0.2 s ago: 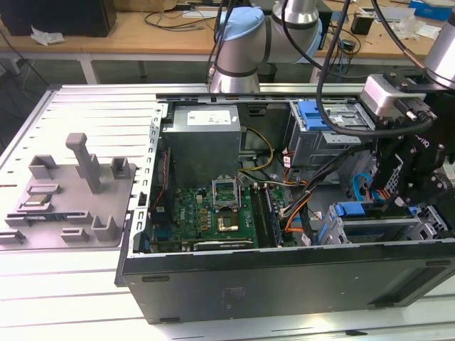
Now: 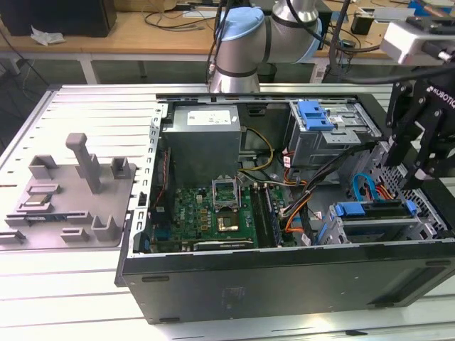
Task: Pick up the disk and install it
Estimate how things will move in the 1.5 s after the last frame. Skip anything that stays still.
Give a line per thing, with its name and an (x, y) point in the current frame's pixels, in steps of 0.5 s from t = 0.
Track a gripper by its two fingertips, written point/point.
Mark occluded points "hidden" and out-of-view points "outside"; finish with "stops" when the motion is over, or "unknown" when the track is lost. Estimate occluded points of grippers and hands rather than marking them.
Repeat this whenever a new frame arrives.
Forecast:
gripper: (386, 174)/(401, 195) (394, 162)/(411, 183) stops

